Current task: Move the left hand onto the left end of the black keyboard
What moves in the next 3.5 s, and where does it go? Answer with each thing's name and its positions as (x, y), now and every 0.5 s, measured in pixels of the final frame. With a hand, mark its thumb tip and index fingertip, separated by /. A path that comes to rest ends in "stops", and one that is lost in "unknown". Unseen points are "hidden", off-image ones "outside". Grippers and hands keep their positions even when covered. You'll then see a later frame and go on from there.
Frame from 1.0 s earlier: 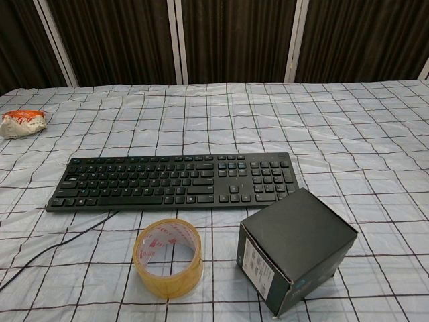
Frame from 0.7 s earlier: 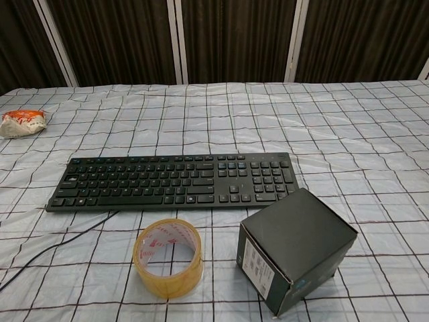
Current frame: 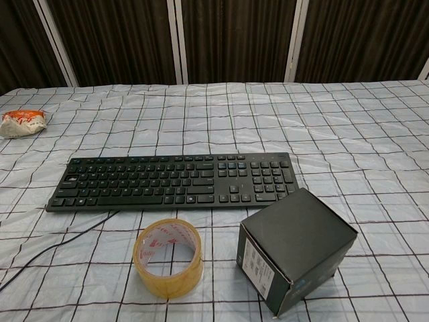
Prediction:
left robot hand: outside outside (9, 144)/(59, 137) (50, 165)/(89, 160) (69, 175)/(103, 171) (76, 180)/(107, 177) (81, 182)/(110, 180) (84, 182)/(112, 180)

